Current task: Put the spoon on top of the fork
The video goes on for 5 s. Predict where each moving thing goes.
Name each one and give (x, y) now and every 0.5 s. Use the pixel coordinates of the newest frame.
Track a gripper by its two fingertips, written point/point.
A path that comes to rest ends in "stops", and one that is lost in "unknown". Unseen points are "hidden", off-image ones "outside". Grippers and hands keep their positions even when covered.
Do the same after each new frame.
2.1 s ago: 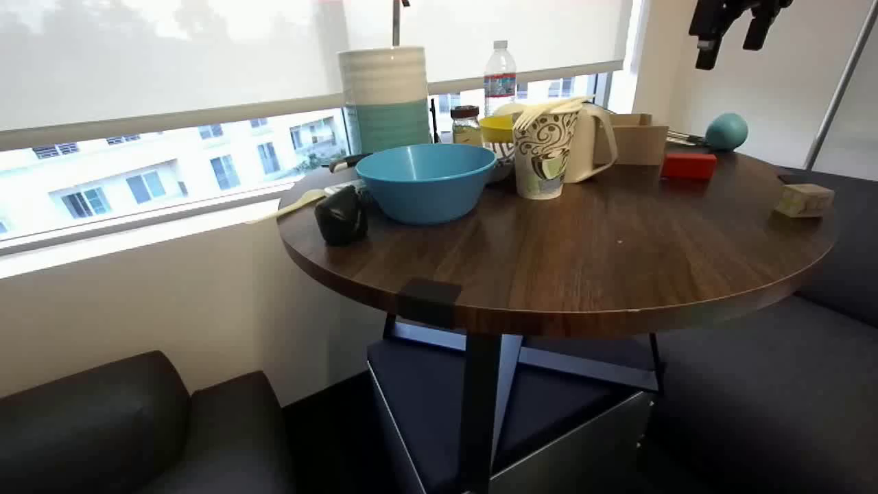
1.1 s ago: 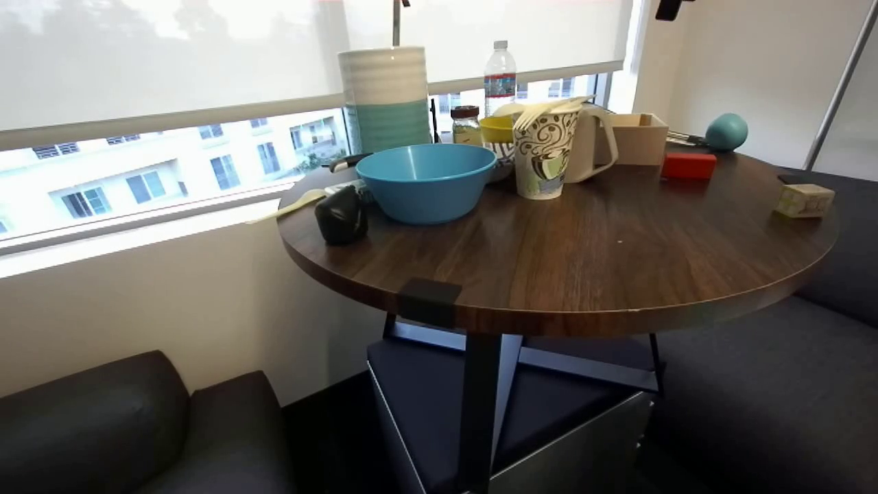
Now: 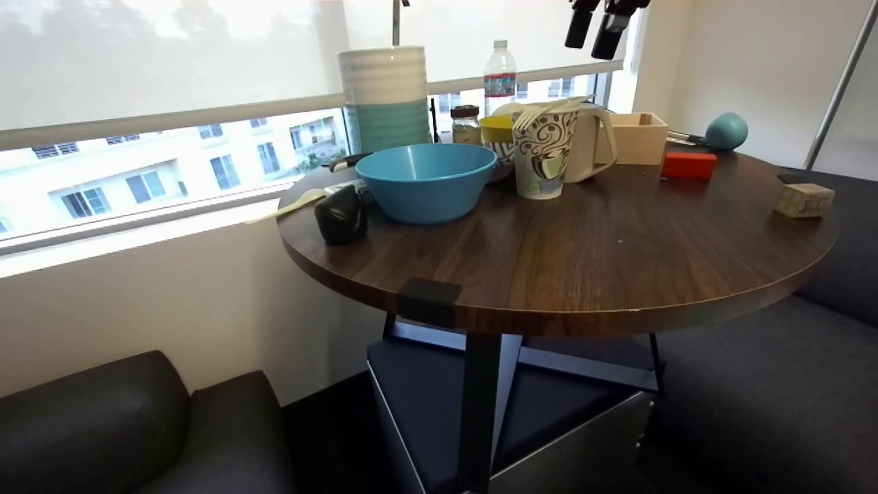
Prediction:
gripper: (575, 47)/(600, 58) (563, 65)/(598, 69) (551, 70)/(591, 76) (533, 85)/(565, 96) (530, 90)/(550, 99) (531, 93)/(550, 102) (529, 97)/(547, 105) (528, 100)/(544, 108) stops

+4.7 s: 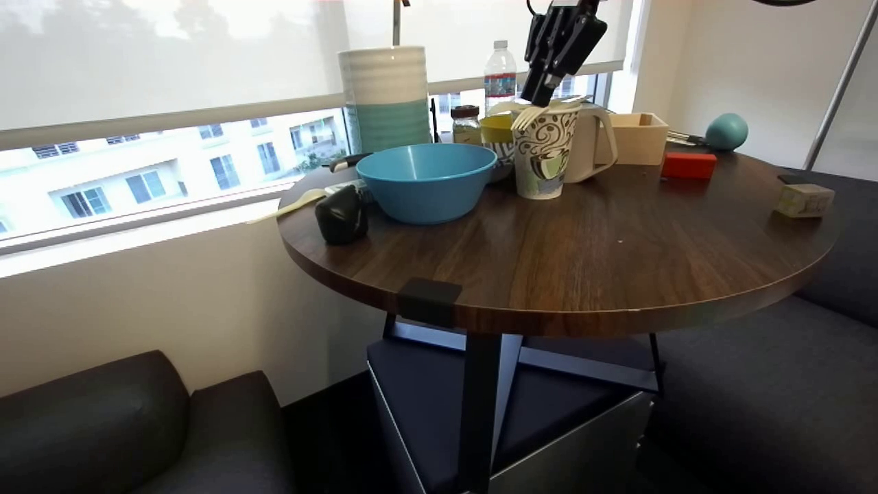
cream plastic spoon: (535, 106) (531, 104) (529, 103) (526, 98) (529, 82) (557, 67) (589, 82) (605, 88) (596, 93) (580, 99) (572, 99)
gripper: (529, 100)/(539, 106) (530, 101)/(538, 105) (532, 101)/(536, 103) (531, 100)/(534, 102) (529, 82)/(533, 83) (565, 67)/(572, 67) (600, 81)/(609, 81) (613, 88)/(622, 88) (601, 87)/(609, 88) (585, 98)/(593, 99) (577, 96)/(584, 97)

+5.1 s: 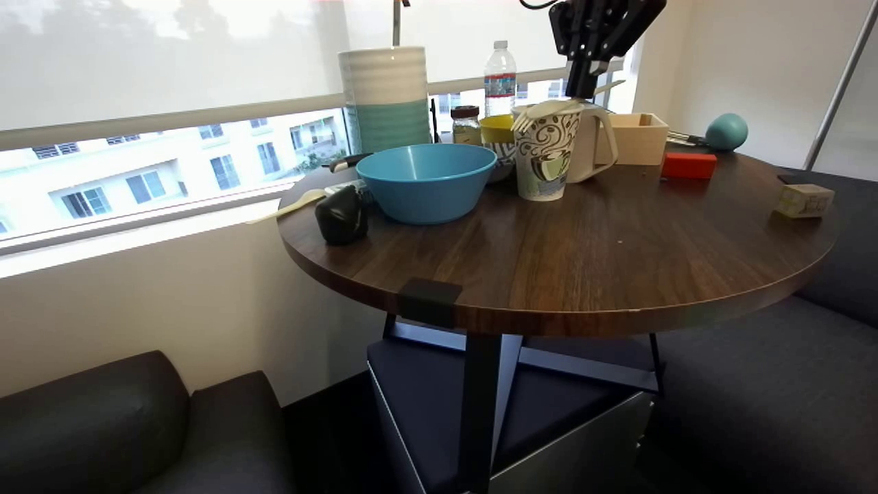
cream plastic spoon: (571, 99) (575, 94) (589, 95) (594, 96) (593, 97) (583, 98) (575, 99) (570, 100) (562, 99) stops
gripper: (576, 97)/(583, 98) (575, 86)/(583, 87) (593, 92)/(602, 92) (598, 94)/(606, 94) (597, 96)/(606, 96) (587, 96)/(596, 96) (581, 98)/(589, 98) (575, 97)/(582, 98) (569, 97)/(577, 98) (567, 97)/(574, 99) (563, 93)/(570, 95)

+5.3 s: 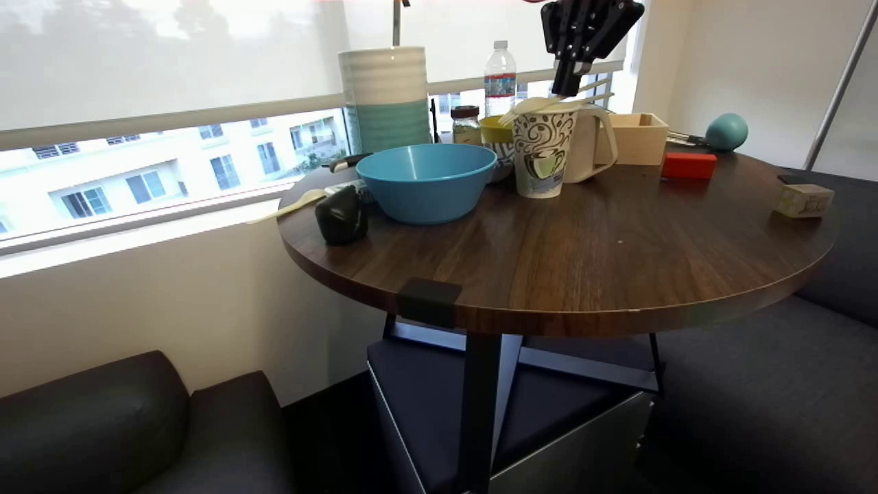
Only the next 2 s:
gripper: (562, 94)/(568, 95) (559, 94)/(565, 96) (559, 94)/(565, 96) (551, 86)/(575, 92) (557, 18)/(577, 21)

